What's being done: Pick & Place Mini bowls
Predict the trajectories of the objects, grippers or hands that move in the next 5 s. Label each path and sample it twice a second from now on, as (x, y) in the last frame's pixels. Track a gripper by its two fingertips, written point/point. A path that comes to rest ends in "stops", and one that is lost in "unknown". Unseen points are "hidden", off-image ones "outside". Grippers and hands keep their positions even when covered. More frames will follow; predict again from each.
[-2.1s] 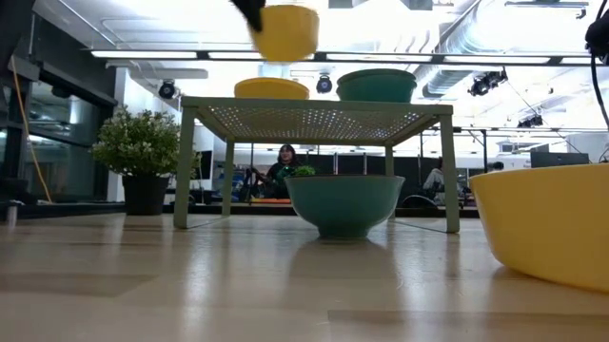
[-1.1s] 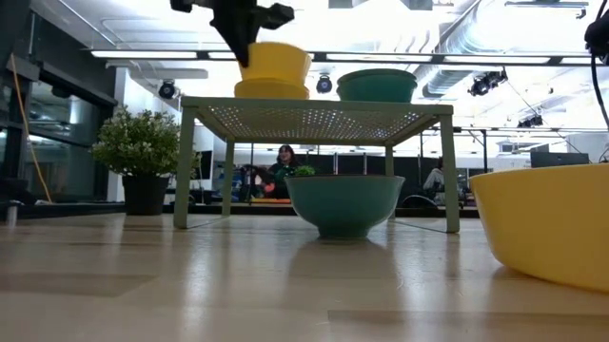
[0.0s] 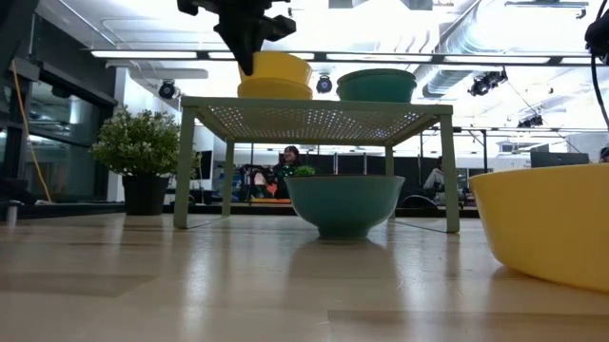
yellow plastic bowl: (275, 75) (280, 83) (283, 92) stops
robot's left gripper: (250, 75)/(249, 75) (266, 74)/(262, 74) (268, 76)/(256, 75) (255, 78)/(242, 76) (259, 36)/(252, 28) (202, 65)/(189, 52) (112, 61)/(98, 44) outside outside outside outside

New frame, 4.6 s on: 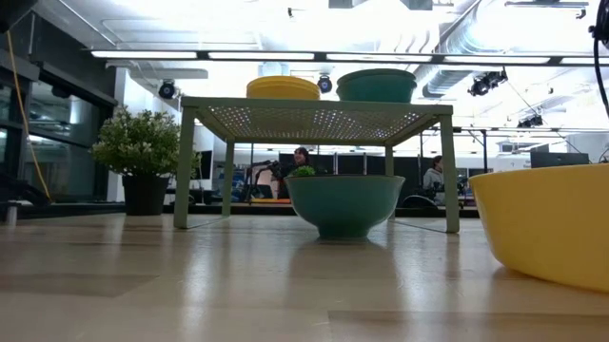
teal ceramic bowl: hidden hidden hidden hidden hidden (163, 38) (325, 1) (364, 4) (368, 13) (365, 34) (361, 49)
robot's left gripper: outside outside outside outside outside (183, 64)/(183, 63) (316, 9)/(316, 8) (349, 8)/(349, 7) (354, 31)/(354, 31) (352, 52)/(352, 51) (342, 61)/(342, 61)

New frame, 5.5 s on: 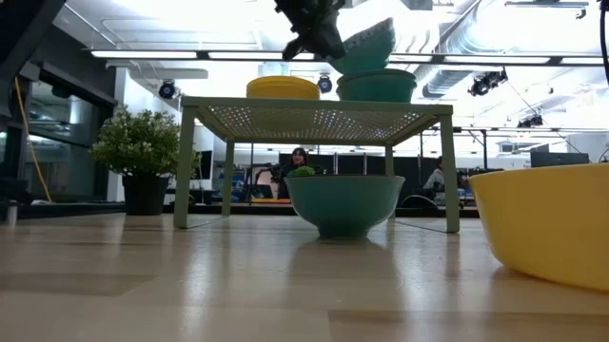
teal ceramic bowl: (363, 52) (376, 68) (376, 68) (375, 66) (369, 57) (365, 54) (367, 69) stops
robot's left gripper: (344, 64)/(344, 64) (353, 80)/(353, 80) (353, 80)/(354, 80) (355, 79)/(356, 78) (358, 60)/(359, 59) (346, 64)/(347, 63) (346, 67)/(349, 62) (354, 63)/(357, 59) (354, 64)/(357, 61) (353, 65)/(355, 62) (364, 42)/(365, 42)

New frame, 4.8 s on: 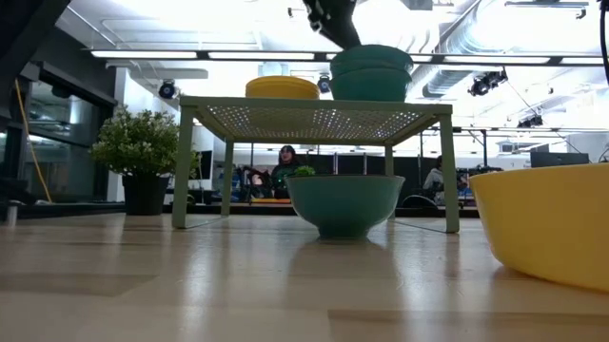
robot's left gripper: (357, 55)/(358, 54) (363, 32)/(365, 32) (361, 30)/(364, 30) (335, 56)/(337, 55) (348, 50)/(350, 49) (350, 51)/(352, 50) (346, 63)/(348, 62) (340, 82)/(342, 81) (351, 50)/(353, 50) (331, 55)/(331, 55) (240, 1)/outside

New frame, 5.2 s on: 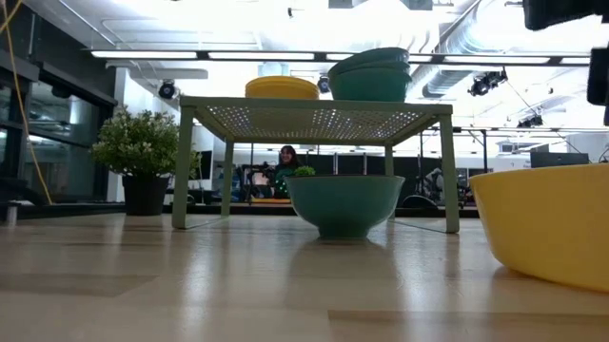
yellow plastic bowl: (585, 226) (586, 226) (592, 225) (601, 219) (583, 176) (524, 77) (471, 12) (467, 13) (473, 48) (467, 46) (456, 43)
robot's left gripper: outside outside outside outside outside outside outside outside outside (358, 22)/(344, 36) (364, 16)/(349, 30)
robot's right gripper: outside outside outside outside outside (555, 119)/(555, 119) (487, 48)/(487, 48) (485, 52)/(485, 52) (491, 94)/(491, 94) (482, 93)/(482, 93) (461, 89)/(461, 89)

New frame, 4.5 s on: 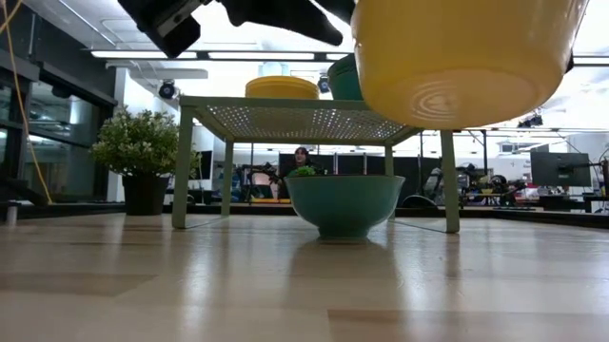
yellow plastic bowl: (467, 46) (456, 43) (445, 41) (439, 34) (435, 26) (421, 28) (330, 67) (269, 33) (279, 6) (285, 40) (286, 59)
robot's left gripper: (358, 22)/(344, 36) (364, 16)/(349, 30) (356, 36)/(341, 50) (348, 44)/(347, 45) (345, 47)/(345, 47) (339, 48)/(339, 48) (250, 102)/(250, 102) (208, 23)/(208, 23) outside (257, 33)/(257, 33) (257, 47)/(257, 47)
robot's right gripper: (482, 93)/(482, 93) (461, 89)/(461, 89) (459, 86)/(459, 86) (452, 83)/(452, 83) (435, 67)/(441, 82) outside/(432, 23) outside/(512, 9) (595, 39)/(584, 66) (583, 97)/(574, 117) (580, 94)/(571, 115) (562, 78)/(556, 104)

